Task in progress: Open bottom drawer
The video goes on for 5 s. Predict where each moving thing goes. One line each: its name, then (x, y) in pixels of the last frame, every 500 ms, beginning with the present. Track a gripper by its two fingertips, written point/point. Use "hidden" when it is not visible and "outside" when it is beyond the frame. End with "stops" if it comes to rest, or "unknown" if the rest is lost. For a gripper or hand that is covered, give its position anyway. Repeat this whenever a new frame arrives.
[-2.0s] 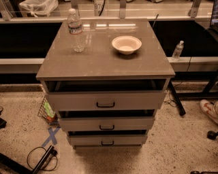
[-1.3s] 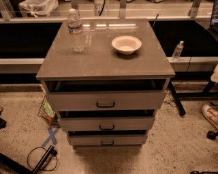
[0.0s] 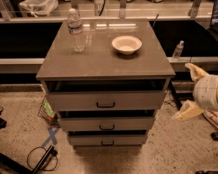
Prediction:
robot gripper with yellow fingers: (186, 65)/(172, 118) (182, 67)/(168, 118) (174, 80)/(162, 129) (165, 99)/(155, 144) (155, 119)/(147, 160) (148, 127)/(142, 165) (142, 128)/(136, 166) (132, 131)/(126, 166) (122, 134)/(116, 166) (120, 134)/(114, 164) (120, 132)/(113, 160)

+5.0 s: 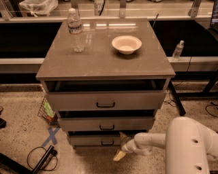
gray drawer with black handle: (107, 138) (107, 138) (107, 138) (107, 138) (107, 139) (107, 139) (107, 140) (107, 141) (107, 143) (107, 144) (107, 144)
robot gripper with yellow fingers: (120, 132)/(113, 160) (122, 131)/(115, 157) (121, 133)/(115, 156) (120, 133)/(115, 153) (120, 134)/(115, 149) (120, 134)/(116, 147) (120, 135)/(116, 147) (118, 139)/(116, 147) (117, 141)/(116, 148) (117, 144)/(116, 150) (117, 146)/(116, 153)

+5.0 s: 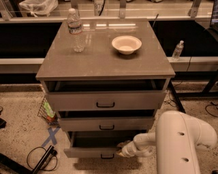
gray drawer with black handle: (107, 144) (107, 146) (107, 149) (107, 151) (107, 152) stops
robot gripper with yellow fingers: (117, 146)/(116, 153) (117, 150)/(116, 157) (118, 154)/(117, 161) (119, 158)/(118, 164) (120, 164)/(120, 170) (121, 169)/(121, 173) (120, 171)/(121, 173) (123, 164)/(123, 173) (125, 156)/(124, 173) (123, 155)/(120, 173) (124, 152)/(123, 167)

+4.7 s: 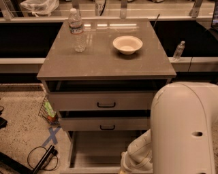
robot gripper with yellow fingers: (122, 155)/(119, 173) (126, 151)/(124, 163) (129, 148)/(129, 152) (132, 146)/(132, 150) (134, 143)/(134, 147) (128, 146)/(128, 149) (123, 149)/(123, 153) (121, 154)/(121, 157) (120, 161)/(120, 164) (120, 167)/(119, 171) (121, 166)/(121, 170)

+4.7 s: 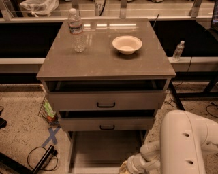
robot gripper with yellow fingers: (120, 170)/(119, 173) (122, 164)/(121, 168) (124, 159)/(124, 163) (126, 153)/(126, 156) (124, 148)/(124, 151) (122, 155)/(122, 158) (120, 164)/(120, 167) (119, 171)/(119, 173) (119, 171)/(119, 173) (119, 171)/(119, 173) (119, 164)/(119, 173)

